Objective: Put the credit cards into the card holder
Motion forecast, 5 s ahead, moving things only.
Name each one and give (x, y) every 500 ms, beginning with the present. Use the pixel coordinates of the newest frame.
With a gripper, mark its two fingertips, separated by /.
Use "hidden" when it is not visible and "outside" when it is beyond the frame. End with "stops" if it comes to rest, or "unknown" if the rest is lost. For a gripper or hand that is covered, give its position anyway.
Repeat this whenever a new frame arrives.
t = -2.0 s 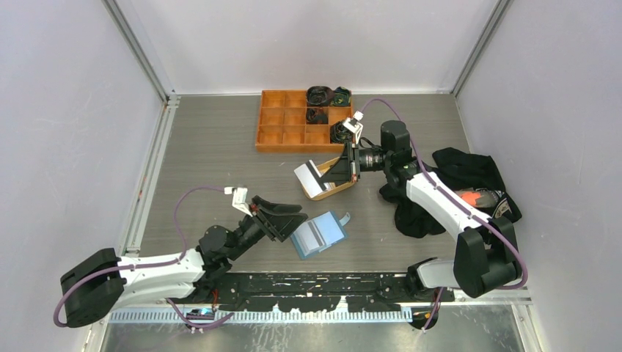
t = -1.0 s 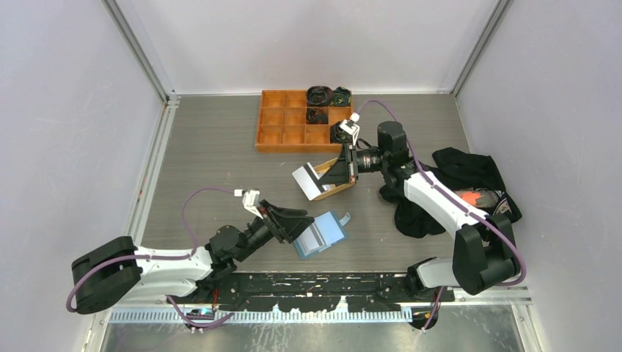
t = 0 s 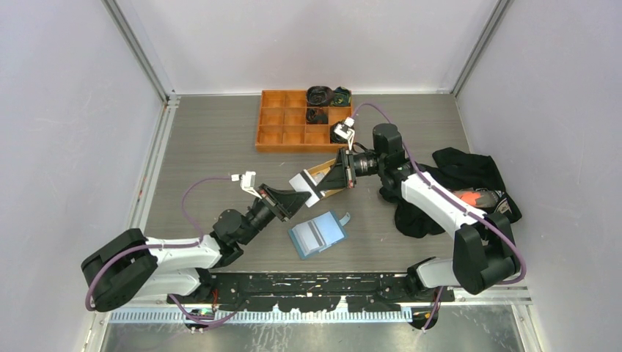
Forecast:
white card with black stripe: (306, 188) (311, 202) (315, 217) (322, 211) (328, 207) (329, 216) (328, 219) (326, 222) (324, 226) (323, 231) (324, 233)
robot's left gripper: (307, 190)/(309, 191) (309, 202)/(309, 202) (317, 221)/(317, 222) (318, 222)/(318, 222) (292, 217)/(301, 220) (287, 233)/(301, 232) (283, 237)/(299, 234) (288, 238)/(304, 236) (286, 237)/(297, 235) (287, 231)/(298, 230) (288, 232)/(299, 231)
robot's right gripper: (316, 188)/(316, 188) (323, 201)/(325, 187) (322, 219)/(322, 206) (321, 212)/(321, 212) (332, 199)/(332, 199) (333, 208)/(333, 208) (330, 213)/(331, 213) (329, 214)/(329, 214) (328, 218)/(328, 218) (325, 222)/(326, 222) (331, 227)/(332, 227)

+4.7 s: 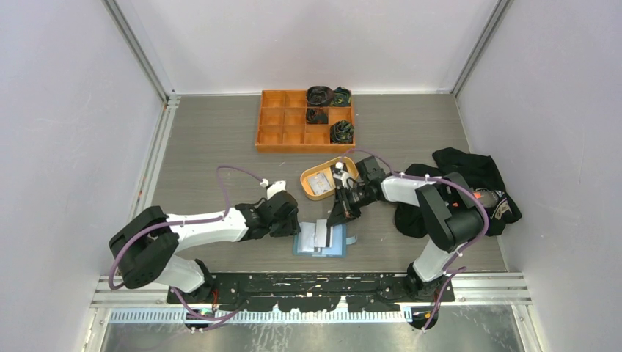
robot's left gripper: (288, 230)/(299, 229) (289, 231)/(301, 229) (292, 236)/(305, 235) (295, 239)/(306, 238) (296, 239)/(306, 238) (296, 238)/(307, 238) (300, 233)/(310, 234) (329, 239)/(338, 242) (328, 241)/(338, 244) (328, 239)/(340, 244) (322, 236)/(336, 241)

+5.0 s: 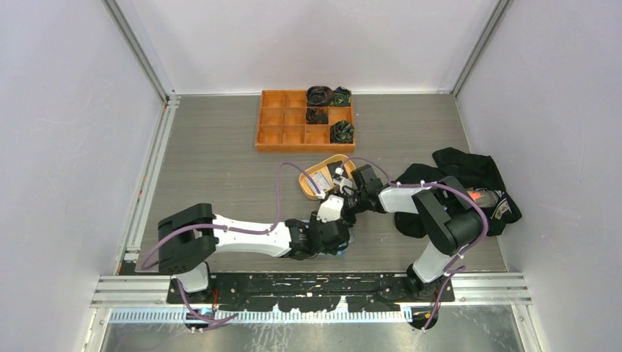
robot's left gripper: (322, 236)/(336, 240) (308, 235)/(320, 240) (283, 234)/(294, 235) (281, 240)/(292, 241) (288, 240)/(299, 241) (290, 241)/(300, 241) (282, 240)/(297, 240) (285, 241)/(299, 241) (289, 238)/(303, 237) (295, 239)/(305, 238) (297, 238)/(307, 237)
robot's right gripper: (319, 227)/(326, 230) (321, 228)/(331, 228) (334, 222)/(334, 217) (334, 238)/(334, 238) (326, 233)/(326, 233) (321, 231)/(321, 231) (320, 224)/(323, 220) (324, 228)/(325, 228) (324, 228)/(327, 228) (320, 228)/(323, 229) (315, 225)/(318, 225)

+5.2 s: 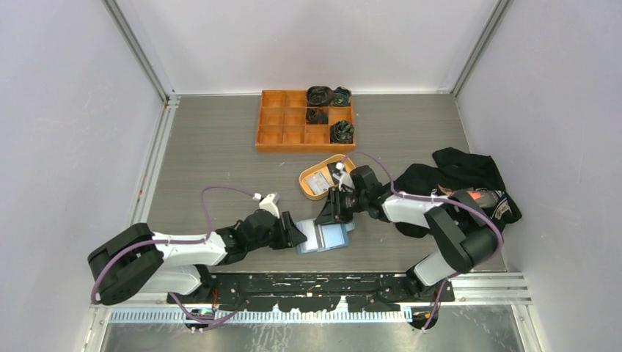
robot's left gripper: (296, 238)/(306, 237) (290, 236)/(299, 234) (290, 239)/(299, 238) (288, 229)/(298, 230) (284, 231)/(295, 233) (285, 235)/(296, 237) (284, 238)/(299, 238) (285, 242)/(298, 237) (284, 241)/(297, 238) (289, 239)/(302, 236) (290, 239)/(303, 236)
robot's right gripper: (316, 221)/(320, 222) (331, 223)/(333, 216) (337, 234)/(337, 231) (350, 234)/(350, 230) (342, 236)/(342, 231) (332, 236)/(333, 231) (330, 220)/(332, 211) (347, 234)/(346, 219) (329, 228)/(334, 221) (326, 229)/(334, 226) (329, 229)/(338, 227)

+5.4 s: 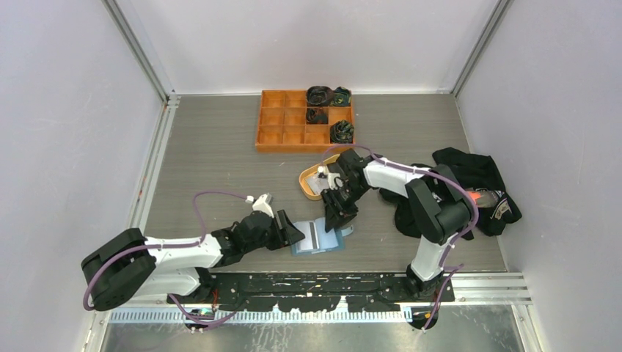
white card with black stripe: (307, 236) (308, 235) (310, 235) (310, 235) (315, 234) (324, 233) (331, 232) (327, 234) hidden hidden hidden
blue card holder: (317, 235) (318, 235) (320, 235) (320, 235) (325, 235) (334, 233) (341, 233) (338, 237) (319, 238) (308, 239) (308, 240)
robot's left gripper: (291, 239)/(303, 235) (290, 239)/(302, 236) (292, 238)/(304, 235) (284, 239)/(299, 235) (303, 234)/(315, 230) (313, 231)/(323, 229) (324, 229)/(329, 228) (324, 229)/(328, 229) (300, 227)/(304, 228) (306, 230)/(310, 231) (312, 234)/(325, 238)
robot's right gripper: (326, 230)/(334, 229) (329, 229)/(333, 223) (331, 231)/(335, 227) (331, 231)/(335, 227) (333, 232)/(337, 228) (335, 233)/(339, 228) (339, 232)/(343, 228) (338, 228)/(343, 223) (338, 211)/(344, 206) (342, 204)/(348, 200) (342, 205)/(347, 201)

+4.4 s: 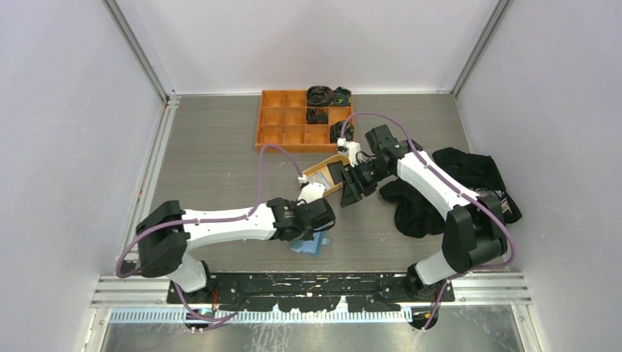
blue card holder: (308, 239) (308, 240) (310, 238) (311, 238) (311, 238) (312, 237) (312, 237) (311, 237) (312, 237) (316, 235) (327, 231)
robot's left gripper: (303, 229)/(307, 230) (313, 233)/(325, 237) (309, 231)/(312, 232) (319, 239)/(321, 239) (319, 241)/(321, 242) (320, 243)/(322, 243) (322, 240)/(324, 240) (291, 231)/(301, 232) (288, 243)/(300, 243) (303, 243)/(308, 242) (314, 244)/(318, 242)
robot's right gripper: (342, 204)/(348, 200) (341, 205)/(348, 200) (344, 222)/(346, 212) (328, 229)/(328, 226) (325, 226)/(325, 225) (318, 225)/(318, 223) (316, 227)/(316, 225) (321, 229)/(321, 228) (322, 230)/(322, 229) (325, 226)/(328, 207) (342, 224)/(352, 209)

